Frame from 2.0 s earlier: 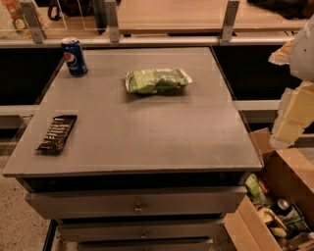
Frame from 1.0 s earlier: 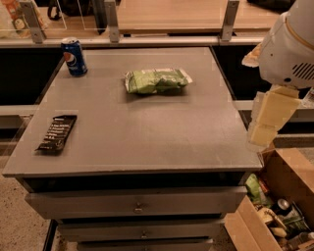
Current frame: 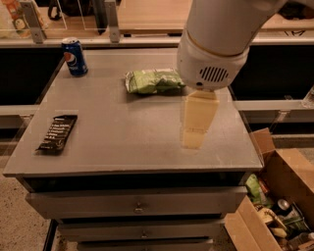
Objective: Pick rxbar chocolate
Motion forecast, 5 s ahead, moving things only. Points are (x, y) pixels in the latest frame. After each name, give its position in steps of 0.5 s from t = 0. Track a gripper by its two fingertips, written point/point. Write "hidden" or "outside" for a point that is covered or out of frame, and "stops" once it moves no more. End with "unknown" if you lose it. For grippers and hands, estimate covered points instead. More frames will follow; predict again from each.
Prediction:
robot gripper: (189, 152)/(184, 66) (173, 153)/(170, 67) (140, 156)/(143, 71) (111, 157)/(119, 74) (90, 155)/(102, 75) (79, 154)/(92, 75) (70, 154)/(84, 77) (63, 157)/(78, 81) (56, 160)/(72, 84) (53, 162)/(66, 87) (56, 162)/(61, 87)

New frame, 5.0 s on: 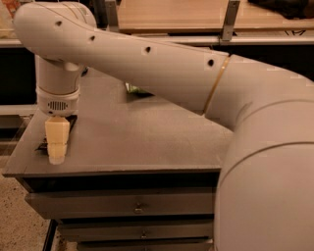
robot gripper: (56, 162)/(61, 87) (63, 162)/(53, 89) (68, 163)/(52, 91) (70, 159)/(47, 91) (72, 155)/(42, 91) (78, 150)/(35, 96) (83, 144)/(28, 102) (86, 142)/(26, 107) (87, 139)/(22, 113) (90, 136)/(20, 120) (90, 136)/(30, 127)

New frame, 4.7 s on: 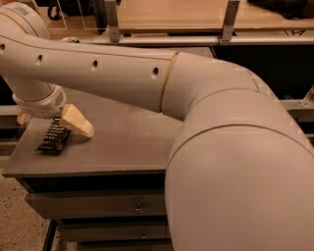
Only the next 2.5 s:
black rxbar chocolate bar: (57, 133) (57, 133) (55, 134) (52, 136) (54, 133) (59, 126)
robot gripper: (91, 136)/(20, 122) (89, 136)/(35, 129) (78, 135)/(42, 131) (67, 134)/(42, 130) (70, 132)/(47, 128) (74, 125)/(51, 121)

